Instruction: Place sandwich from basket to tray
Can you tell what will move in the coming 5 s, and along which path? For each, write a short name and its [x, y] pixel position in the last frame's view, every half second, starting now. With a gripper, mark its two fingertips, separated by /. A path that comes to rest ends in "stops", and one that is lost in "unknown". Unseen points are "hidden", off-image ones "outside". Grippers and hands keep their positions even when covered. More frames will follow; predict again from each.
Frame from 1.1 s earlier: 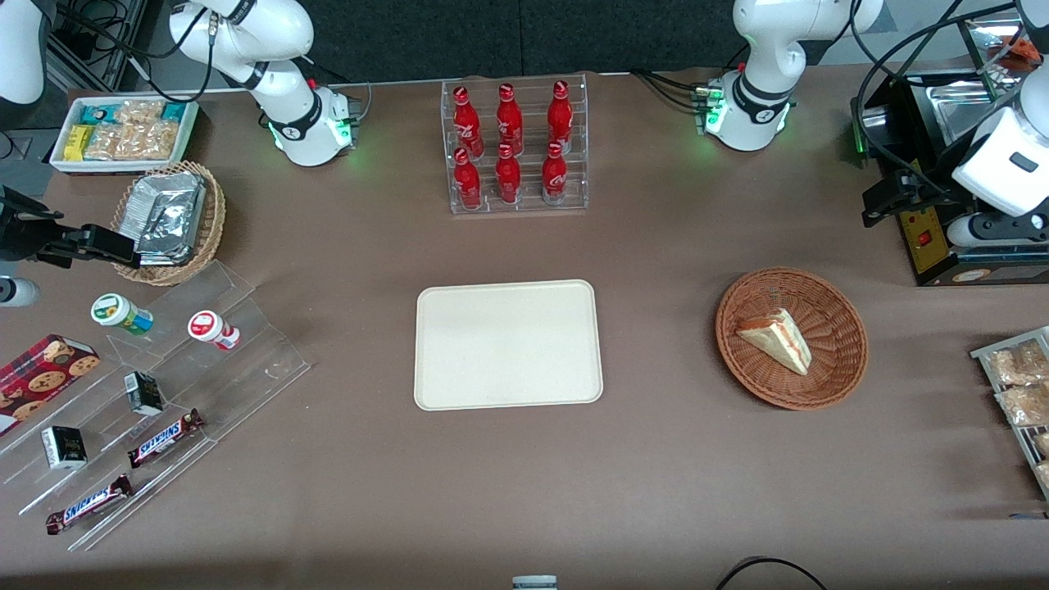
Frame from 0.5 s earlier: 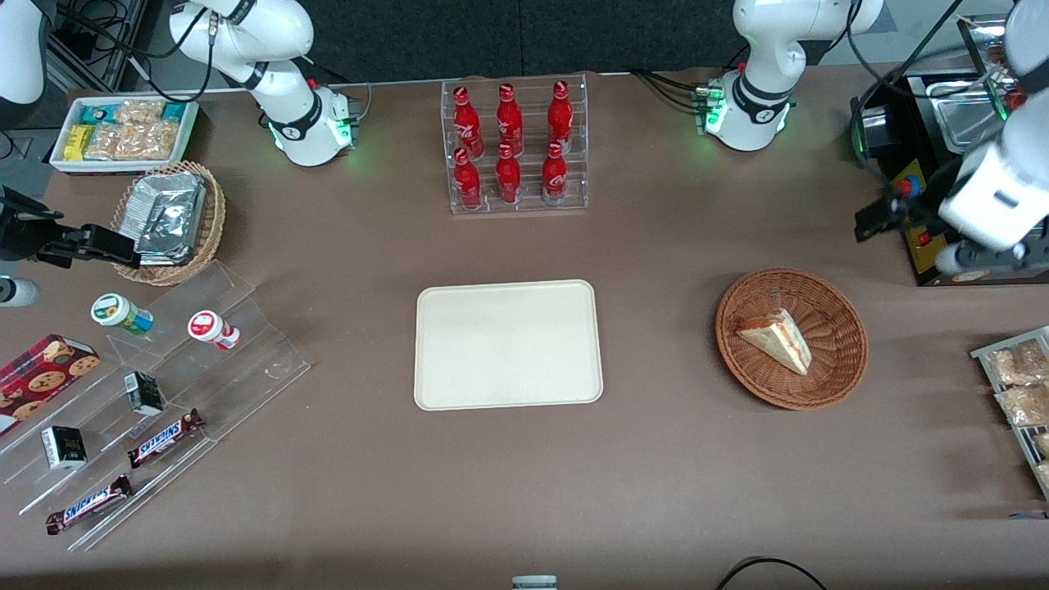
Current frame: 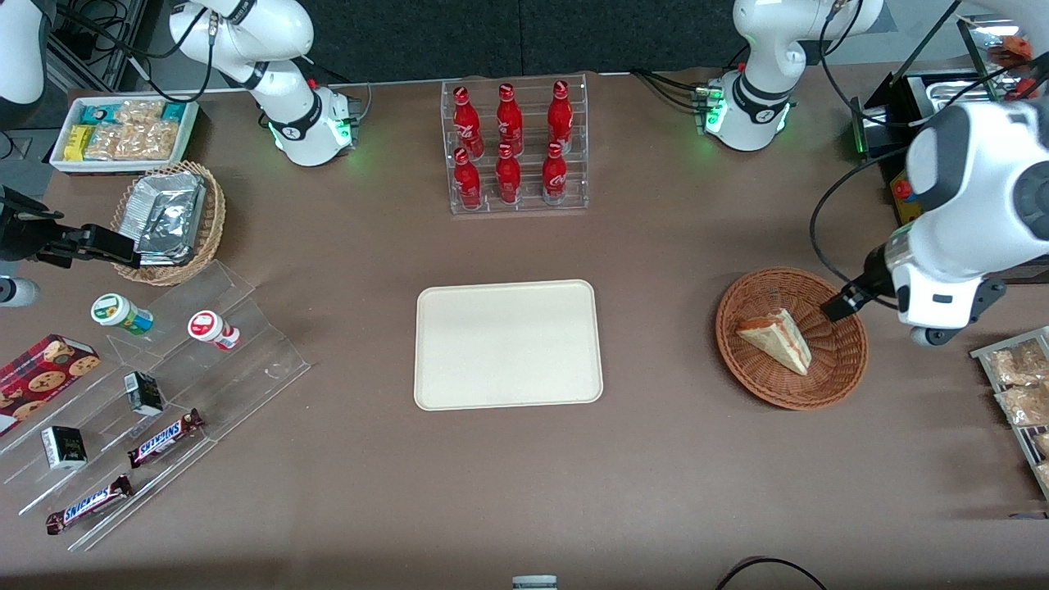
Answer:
triangular sandwich: [779, 339] [779, 339] [779, 339] [779, 339] [779, 339] [779, 340] [788, 340] [759, 307] [683, 305] [595, 319] [542, 330]
gripper: [826, 310]/[866, 277] [807, 329]/[827, 289] [791, 328]/[810, 290] [771, 337]/[791, 300] [765, 339]/[784, 304] [765, 336]/[778, 311] [779, 327]/[784, 318] [774, 285]/[780, 280] [653, 258]/[661, 256] [568, 284]/[575, 283] [536, 307]/[543, 306]

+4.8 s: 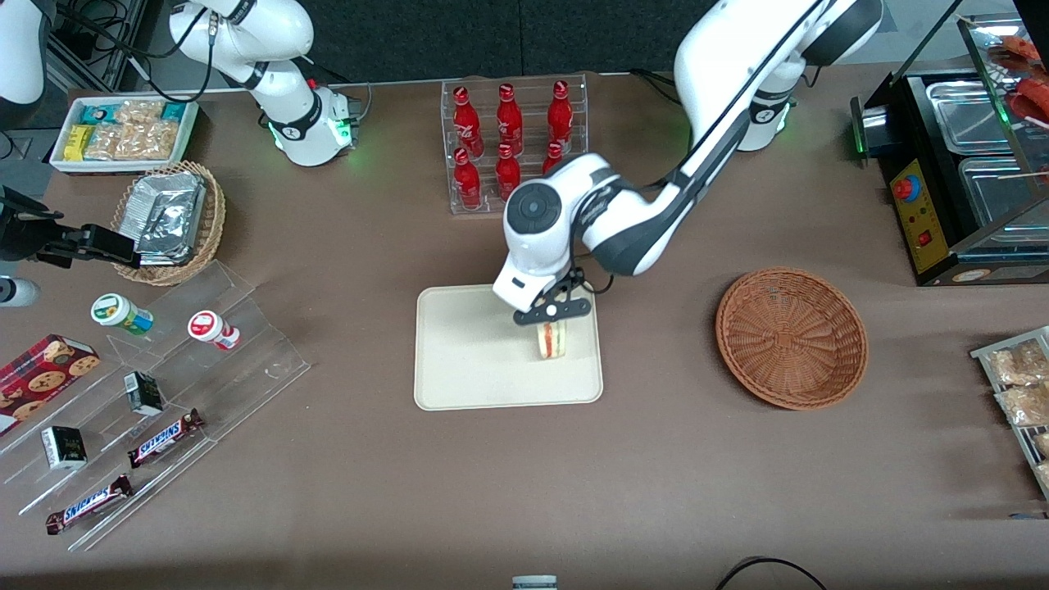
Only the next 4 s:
triangular sandwich: [551, 326] [533, 334] stops
gripper: [545, 298]/[552, 297] [530, 312]/[537, 311] [522, 316]/[541, 312] [512, 317]/[557, 308] [591, 315]/[641, 292] [643, 318]/[694, 291] [750, 287]/[812, 267] [855, 242]/[924, 233] [898, 209]/[968, 204]

